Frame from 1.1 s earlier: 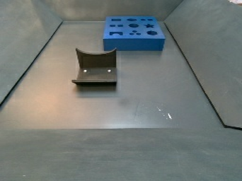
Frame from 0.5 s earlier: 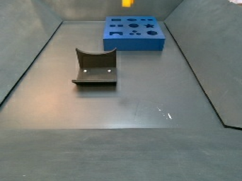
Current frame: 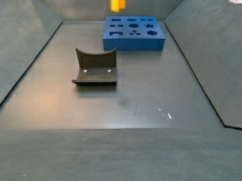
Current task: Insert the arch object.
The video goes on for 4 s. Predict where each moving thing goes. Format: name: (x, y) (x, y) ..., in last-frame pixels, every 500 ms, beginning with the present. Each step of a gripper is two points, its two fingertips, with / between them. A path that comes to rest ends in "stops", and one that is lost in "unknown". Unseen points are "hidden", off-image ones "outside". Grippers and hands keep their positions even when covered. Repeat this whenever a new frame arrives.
orange arch peg: (118, 2) (115, 5) (116, 10) (115, 16) (115, 20) (115, 20) (116, 26) (117, 31) (117, 34)
robot gripper: outside outside (117, 5)/(117, 1) (115, 11)/(115, 7) (115, 15)/(115, 11) (115, 15)/(115, 12) (115, 22)/(115, 18) (116, 27)/(116, 23) (117, 31)/(117, 27)

